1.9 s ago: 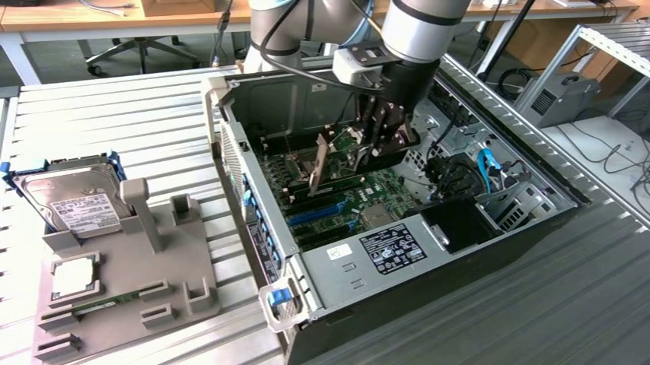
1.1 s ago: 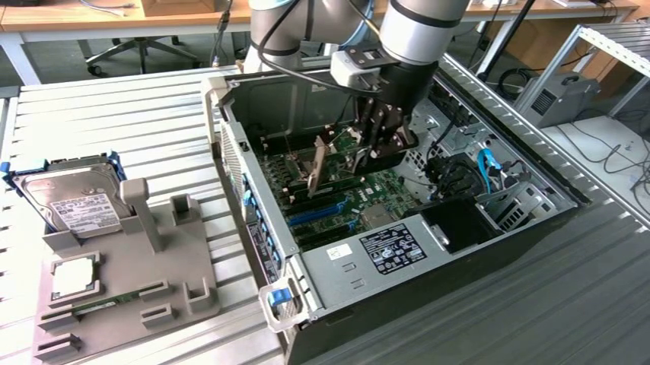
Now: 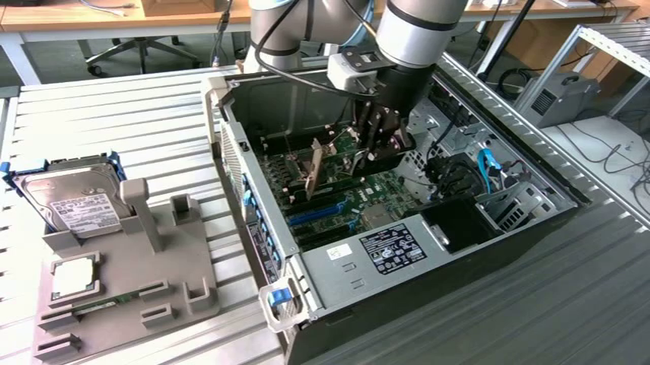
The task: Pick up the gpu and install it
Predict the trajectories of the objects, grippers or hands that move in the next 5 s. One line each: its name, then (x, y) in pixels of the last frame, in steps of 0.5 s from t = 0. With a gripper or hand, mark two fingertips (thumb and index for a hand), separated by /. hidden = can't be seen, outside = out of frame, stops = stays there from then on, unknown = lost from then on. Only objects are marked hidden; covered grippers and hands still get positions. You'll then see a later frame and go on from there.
graphics card with metal bracket: (357, 163) (357, 165) (356, 166) (354, 166) (354, 167) (353, 168) (352, 169) (351, 170) stops
gripper: (361, 156)/(366, 164) (360, 157)/(365, 165) (359, 158)/(364, 166) (358, 159)/(363, 167) (357, 160)/(362, 168) (357, 161)/(362, 169) (356, 162)/(361, 170) (355, 163)/(360, 171) stops

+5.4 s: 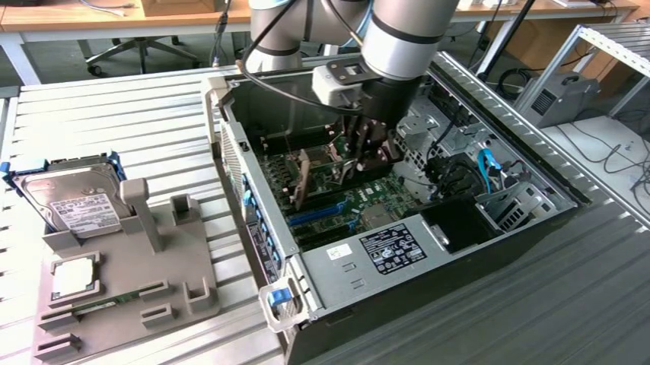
graphics card with metal bracket: (346, 172) (344, 173) (342, 173) (341, 174) (339, 175) (338, 175) (336, 176) (334, 176) stops
gripper: (350, 166)/(355, 174) (349, 166)/(353, 174) (347, 167)/(352, 175) (345, 167)/(350, 175) (344, 167)/(349, 175) (342, 168)/(347, 176) (340, 168)/(345, 176) (338, 169)/(343, 177) stops

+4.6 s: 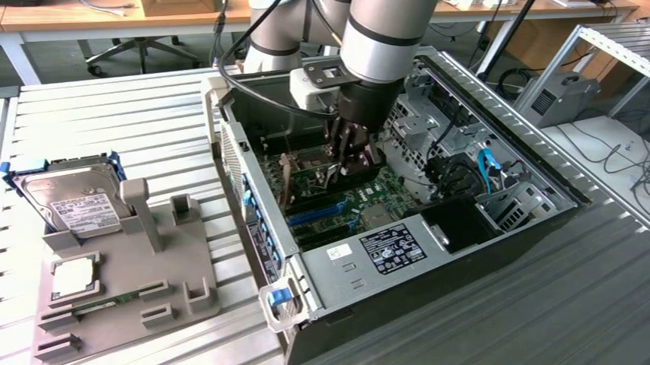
graphics card with metal bracket: (331, 177) (330, 178) (328, 179) (327, 181) (326, 183) (325, 186) (324, 188) (323, 189) (322, 191) stops
gripper: (335, 170)/(340, 178) (334, 170)/(339, 178) (332, 171)/(337, 179) (331, 172)/(335, 180) (329, 175)/(334, 183) (328, 178)/(333, 186) (327, 181)/(332, 189) (326, 182)/(331, 190) (325, 184)/(329, 192) (322, 186)/(326, 194) (320, 188)/(325, 196)

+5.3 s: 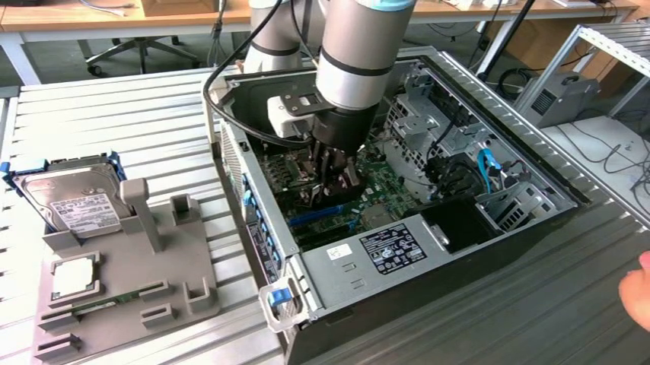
human hand: (632, 274)/(643, 258) (632, 261)/(645, 244) (631, 255)/(646, 233) (628, 258)/(646, 226) (625, 261)/(645, 219) (622, 264)/(645, 213) (628, 265)/(648, 216) (633, 279)/(647, 252) outside outside outside

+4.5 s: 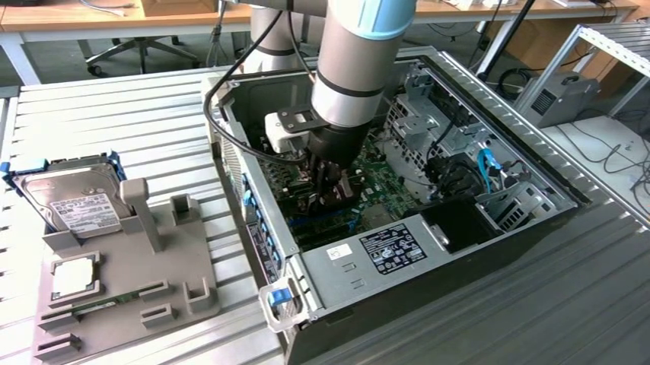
gripper: (316, 197)/(320, 205) (315, 195)/(321, 207) (316, 192)/(322, 204) (318, 179)/(325, 191) (322, 181)/(323, 183) (328, 181)/(328, 181) (334, 179)/(334, 179) (336, 179)/(336, 179) (336, 178)/(336, 179) (333, 179)/(333, 180) (323, 183)/(323, 183)

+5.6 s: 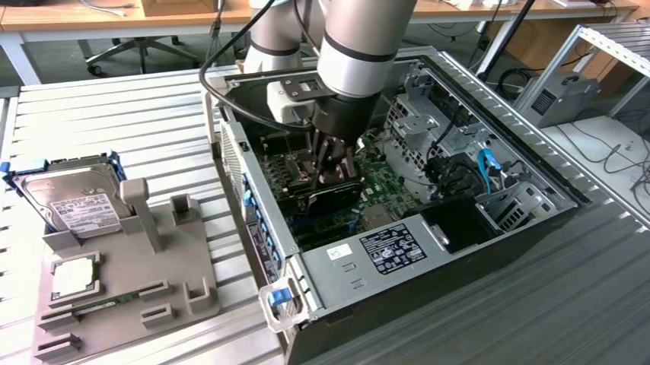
gripper: (319, 185)/(319, 185) (316, 188)/(316, 188) (313, 191)/(313, 191) (309, 193)/(310, 194) (308, 195)/(308, 195) (308, 196)/(308, 196) (308, 196)/(308, 197) (309, 192)/(309, 192) (315, 189)/(315, 189) (327, 185)/(327, 186) (337, 182)/(337, 182)

